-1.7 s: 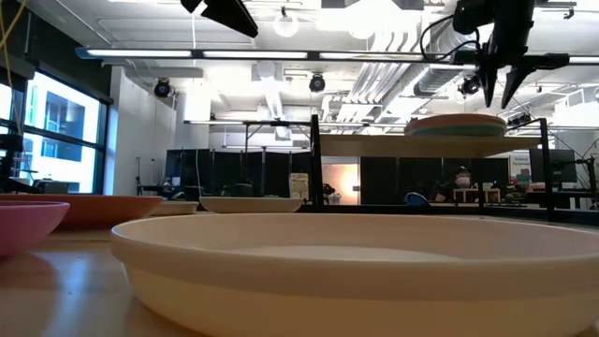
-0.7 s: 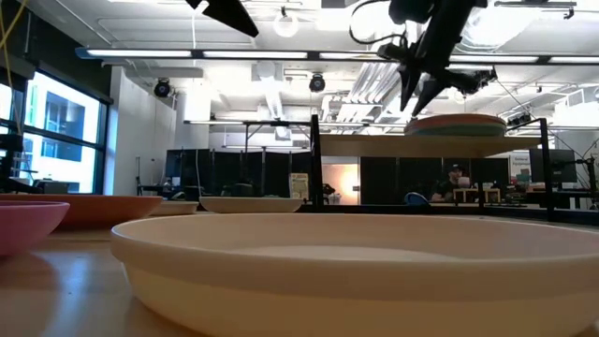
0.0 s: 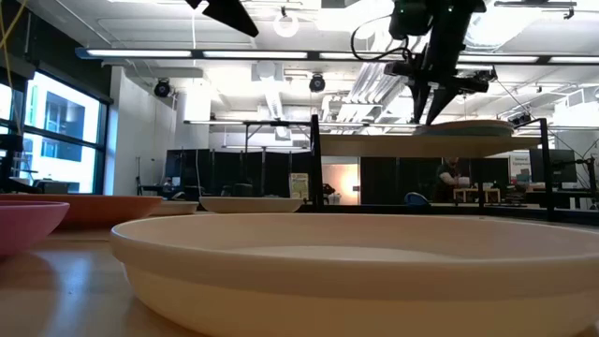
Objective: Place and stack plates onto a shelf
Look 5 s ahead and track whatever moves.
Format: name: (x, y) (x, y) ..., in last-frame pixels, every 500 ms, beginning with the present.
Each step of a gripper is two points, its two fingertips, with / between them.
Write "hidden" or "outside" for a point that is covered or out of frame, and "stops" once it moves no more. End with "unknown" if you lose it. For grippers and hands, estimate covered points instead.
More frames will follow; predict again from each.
robot's left gripper: (256, 31)/(257, 35) (252, 35)/(253, 39) (211, 75)/(211, 76) (172, 115)/(170, 113) (170, 112)/(169, 109) (168, 113)/(170, 108) (164, 113)/(169, 107) stops
robot's right gripper: (418, 124)/(427, 126) (405, 120)/(414, 123) (388, 99)/(397, 105) (371, 51)/(379, 62) (377, 58)/(384, 70) (389, 109)/(396, 119) (391, 122)/(398, 132) (405, 146)/(412, 157) (425, 205)/(431, 211) (424, 231)/(433, 233) (423, 231)/(430, 233)

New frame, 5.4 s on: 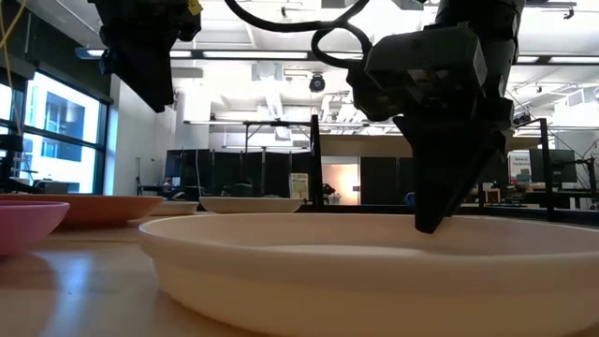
pale pink plate: (389, 270) (409, 271) (415, 272) (423, 263) (432, 247) (431, 237) (426, 239) (424, 248) (422, 257) stops
robot's right gripper: (425, 231)/(428, 232) (434, 233)/(434, 233) (440, 234)/(440, 234) (441, 229)/(441, 229) (437, 174)/(437, 174) (444, 167)/(444, 167) (432, 189)/(432, 189) (433, 208)/(434, 208) (433, 209)/(434, 209) (430, 208)/(430, 208) (426, 208)/(427, 208)

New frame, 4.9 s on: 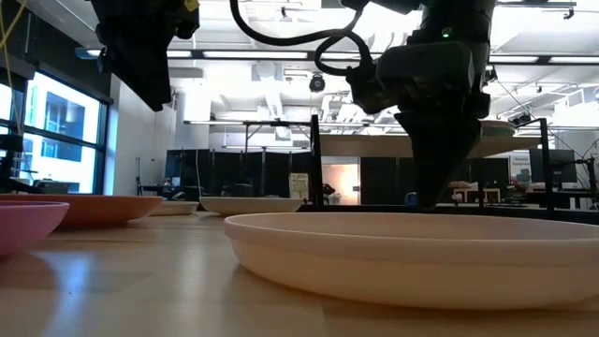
pale pink plate: (422, 257) (422, 257) (423, 256) (437, 228) (450, 200) (430, 149) (440, 127) (450, 105) (459, 89) (461, 95) (461, 104)
robot's left gripper: (161, 110)/(168, 104) (162, 110)/(168, 104) (162, 110)/(169, 103) (164, 111)/(171, 104) (179, 106)/(188, 99) (188, 103)/(196, 96) (191, 103)/(196, 98) (197, 109)/(201, 106) (199, 110)/(202, 108) stops
robot's right gripper: (425, 208)/(425, 208) (420, 210)/(425, 211) (435, 239)/(440, 238) (460, 236)/(460, 236) (466, 175)/(466, 175) (448, 123)/(448, 123) (447, 80)/(447, 80) (482, 72)/(482, 72) (503, 78)/(503, 78) (508, 86)/(508, 86) (506, 92)/(506, 92)

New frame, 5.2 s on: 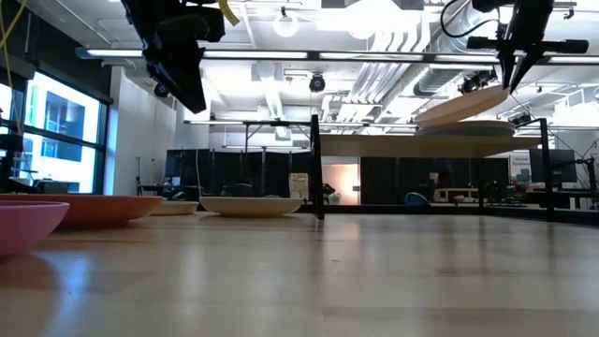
pale pink plate: (461, 108) (459, 111) (458, 115) (457, 115) (455, 115) (455, 115) (454, 115) (454, 115) (454, 117) stops
robot's right gripper: (506, 94)/(506, 94) (501, 101)/(501, 101) (500, 106)/(500, 106) (500, 106)/(500, 106) (497, 107)/(497, 107) (497, 107)/(497, 107) (497, 107)/(497, 107) (496, 106)/(496, 106) (495, 107)/(496, 107) (487, 106)/(503, 107) (473, 84)/(490, 92)

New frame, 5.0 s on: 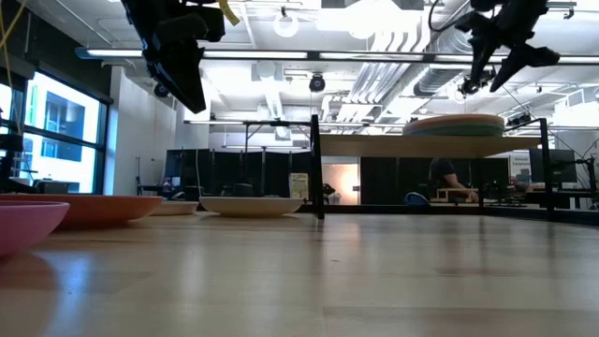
pale pink plate: (155, 208) (155, 208) (155, 208) (155, 208) (155, 208) (155, 208) (155, 208) (155, 208) (155, 208) (146, 208) (138, 196)
robot's left gripper: (200, 113)/(205, 111) (200, 113)/(204, 111) (201, 113)/(205, 111) (235, 93)/(243, 88) (241, 91)/(247, 85) (183, 129)/(188, 129) (150, 169)/(155, 172) (146, 186)/(152, 190) (141, 209)/(145, 215) (141, 214)/(142, 216) (138, 208)/(138, 208)
robot's right gripper: (473, 84)/(490, 92) (464, 62)/(478, 75) (448, 34)/(458, 52) outside/(456, 25) (447, 20)/(449, 46) (451, 54)/(453, 78) (444, 69)/(448, 92) (439, 67)/(443, 90) (439, 67)/(443, 90) (433, 63)/(437, 88) (418, 63)/(424, 87)

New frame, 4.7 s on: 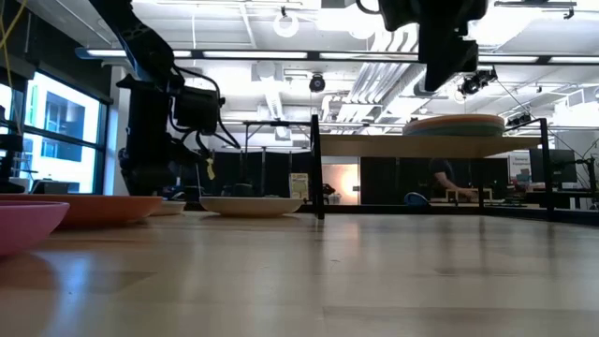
pale pink plate: (139, 208) (137, 188) (160, 139) (193, 104) (222, 81) (248, 79) (266, 88) (272, 86) (271, 86) (295, 83) (318, 80)
robot's left gripper: (139, 214)/(139, 215) (147, 188)/(147, 188) (154, 134)/(154, 134) (164, 103)/(164, 103) (175, 89)/(175, 89) (197, 89)/(196, 89) (214, 98)/(214, 98) (220, 96)/(220, 96) (220, 96)/(220, 97) (224, 94)/(213, 103) (218, 63)/(211, 71)
robot's right gripper: (425, 65)/(430, 89) (402, 67)/(412, 89) (373, 80)/(388, 98) (315, 45)/(326, 68) (303, 34)/(311, 54) (308, 46)/(319, 63) (306, 73)/(319, 88) (312, 88)/(319, 95) (314, 91)/(315, 91) (316, 93)/(316, 93) (336, 99)/(336, 99)

